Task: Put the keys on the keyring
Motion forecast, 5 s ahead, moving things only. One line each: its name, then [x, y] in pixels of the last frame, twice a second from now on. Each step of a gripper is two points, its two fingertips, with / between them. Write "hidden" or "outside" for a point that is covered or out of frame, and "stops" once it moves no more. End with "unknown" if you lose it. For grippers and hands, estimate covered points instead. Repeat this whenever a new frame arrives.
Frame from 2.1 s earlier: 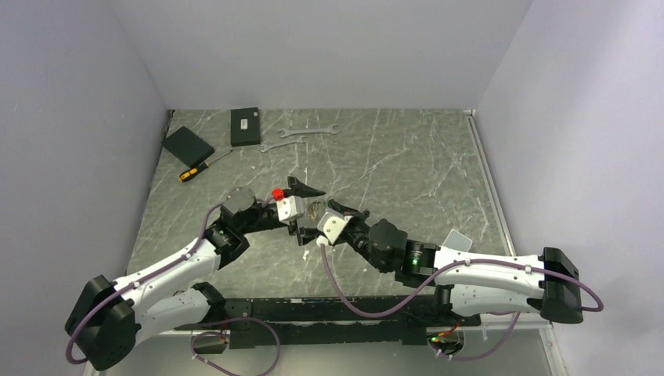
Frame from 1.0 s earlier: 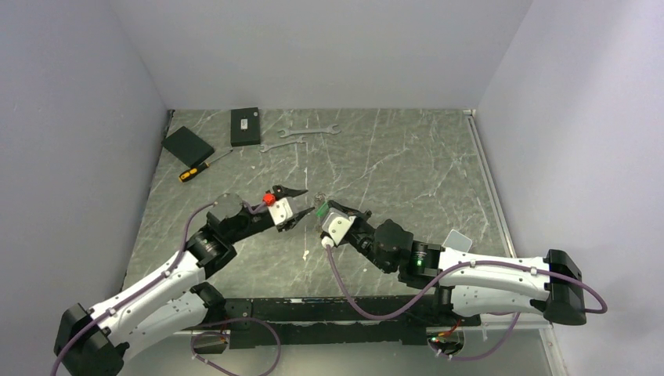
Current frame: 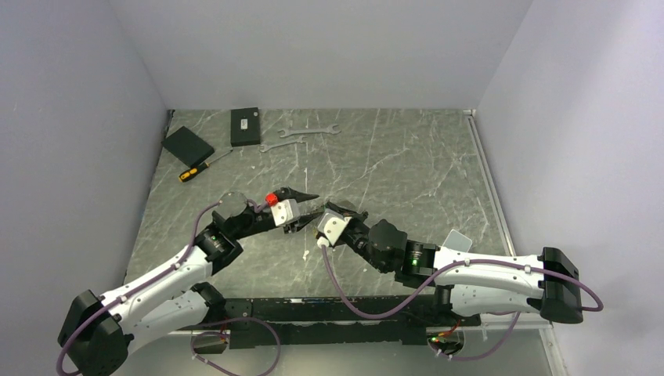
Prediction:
metal keyring with keys and tags: [333, 211] [319, 220] [321, 218] [325, 217] [325, 216] [319, 218] [315, 221] [315, 225] [315, 229] [314, 235] [310, 241]
robot's left gripper: [319, 197]/[323, 212] [322, 202]/[324, 210] [322, 204]/[324, 209] [323, 208]/[323, 208] [321, 210]/[321, 210] [317, 213]/[317, 213] [317, 215]/[317, 215] [315, 222]/[315, 222] [314, 223]/[314, 223] [311, 231]/[311, 231] [310, 239]/[310, 239]
robot's right gripper: [327, 203]/[327, 203] [326, 204]/[326, 204] [326, 204]/[326, 204] [326, 204]/[326, 204] [327, 204]/[327, 204] [326, 204]/[326, 204] [325, 204]/[325, 204] [328, 207]/[332, 201] [326, 215]/[331, 206] [321, 242]/[326, 221] [319, 245]/[321, 230]

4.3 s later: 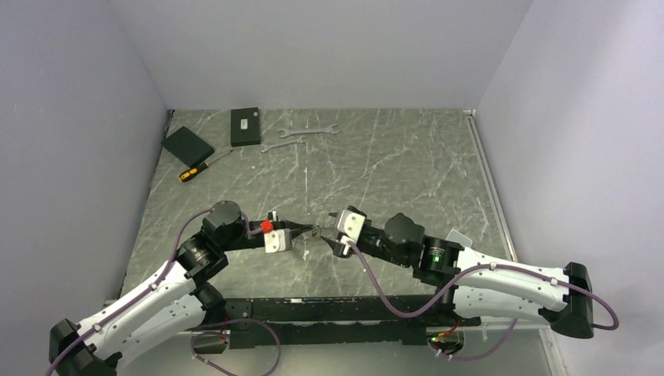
metal keyring with keys and tags: [315, 234] [311, 239] [307, 245] [303, 250] [307, 249] [312, 248] [318, 243] [330, 225] [342, 209] [349, 195] [350, 194]
robot's left gripper: [312, 227]/[312, 227] [309, 238]/[309, 238] [310, 240]/[310, 240] [311, 241]/[311, 241] [310, 242]/[310, 242] [312, 245]/[312, 245] [300, 204]/[309, 238] [307, 198]/[324, 223] [341, 209]/[348, 229] [352, 215]/[356, 230] [343, 199]/[352, 214]
robot's right gripper: [321, 235]/[329, 214] [322, 245]/[324, 229] [316, 244]/[317, 238] [318, 244]/[318, 240] [317, 245]/[317, 244] [319, 248]/[319, 247] [321, 223]/[322, 223] [338, 184]/[338, 184] [344, 177]/[344, 177] stops

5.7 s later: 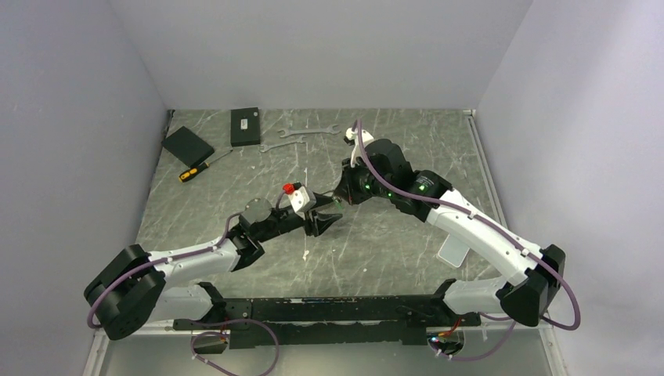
metal keyring with keys and tags: [341, 200] [338, 202] [336, 203] [338, 200] [338, 192] [329, 209] [325, 218] [322, 238] [318, 258] [311, 253] [311, 260]
robot's left gripper: [335, 200]/[342, 214] [331, 195]/[340, 211] [332, 196]/[332, 196] [334, 193]/[334, 193] [337, 185]/[337, 185] [338, 210]/[338, 210] [331, 207]/[331, 207] [323, 207]/[323, 207] [315, 227]/[315, 227] [312, 237]/[312, 237] [310, 242]/[310, 242]
robot's right gripper: [336, 191]/[337, 191] [330, 192]/[330, 192] [328, 189]/[329, 189] [333, 184]/[333, 184] [338, 173]/[338, 173] [349, 142]/[349, 142] [355, 151]/[355, 151] [339, 176]/[351, 167] [337, 181]/[347, 169] [321, 217]/[327, 202] [325, 264]/[322, 241]

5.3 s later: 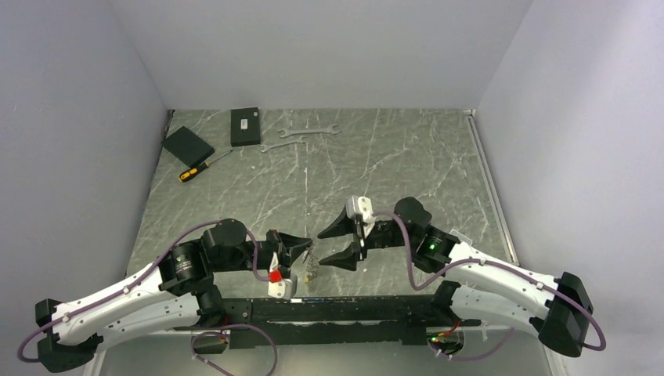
metal keyring with keys and tags: [310, 264] [314, 263] [315, 260] [317, 260] [312, 261] [310, 259] [308, 258] [311, 257] [315, 254] [320, 247] [316, 248]
green-tagged key: hidden hidden hidden hidden [295, 231] [298, 231] [300, 232] hidden [301, 232] [300, 218] [301, 225]
robot's left gripper: [311, 243]/[311, 243] [311, 244]/[311, 244] [310, 242]/[310, 242] [310, 239]/[310, 239] [311, 238]/[311, 238] [311, 239]/[311, 239] [310, 238]/[310, 238] [310, 236]/[310, 236] [310, 235]/[310, 235] [312, 224]/[312, 224] [308, 230]/[308, 230]
robot's right gripper: [319, 261]/[317, 237] [314, 248]/[314, 229] [311, 246]/[311, 230] [316, 245]/[317, 229] [311, 245]/[312, 233] [312, 241]/[313, 231] [309, 244]/[310, 233] [306, 243]/[306, 235] [306, 240]/[307, 233] [311, 227]/[312, 222] [314, 230]/[319, 218]

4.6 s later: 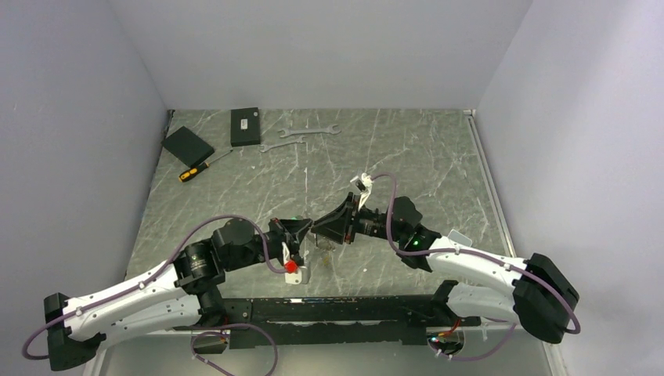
metal keyring with keys and tags: [323, 243] [313, 250] [304, 259] [302, 265] [311, 264] [317, 262] [311, 256] [303, 253] [313, 248] stops
robot's left gripper: [312, 224]/[312, 224] [306, 234]/[306, 234] [303, 241]/[303, 241] [305, 248]/[305, 248] [306, 244]/[306, 244] [308, 240]/[308, 240] [308, 234]/[308, 234] stops
robot's right gripper: [312, 226]/[314, 222] [316, 232]/[322, 214] [314, 239]/[313, 217] [318, 245]/[310, 223] [314, 244]/[306, 227] [309, 246]/[300, 233] [307, 242]/[302, 233] [311, 248]/[303, 238] [311, 237]/[306, 230] [311, 241]/[301, 230] [307, 234]/[301, 227]

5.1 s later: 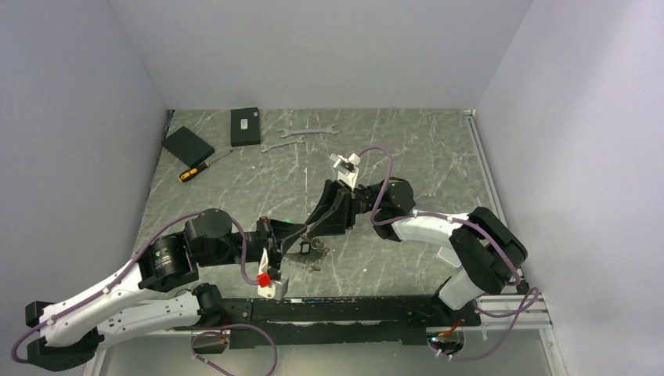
metal keyring with keys and tags: [312, 250] [310, 250] [317, 243] [315, 244] [316, 238] [319, 235] [320, 239] [323, 234] [326, 234] [331, 243] [333, 241]
green-tagged key: [287, 221] [289, 219] [287, 213] [286, 211] [287, 208] [293, 209] [301, 212] [301, 210] [304, 208] [313, 207] [313, 207]
robot's left gripper: [306, 229]/[306, 229] [306, 226]/[306, 226] [306, 219]/[306, 219] [303, 217]/[303, 217] [305, 214]/[305, 214] [312, 217]/[312, 217] [319, 218]/[319, 218] [315, 213]/[315, 213] [321, 217]/[321, 217] [329, 214]/[329, 214] [331, 213]/[331, 213]
robot's right gripper: [306, 233]/[302, 228] [305, 232]/[305, 232] [307, 223]/[306, 222] [307, 218]/[307, 217] [309, 214]/[309, 213] [316, 206]/[315, 198] [319, 208]/[317, 196] [331, 200]/[331, 185] [331, 215]/[323, 200] [331, 226]/[323, 211] [327, 223]/[322, 211]

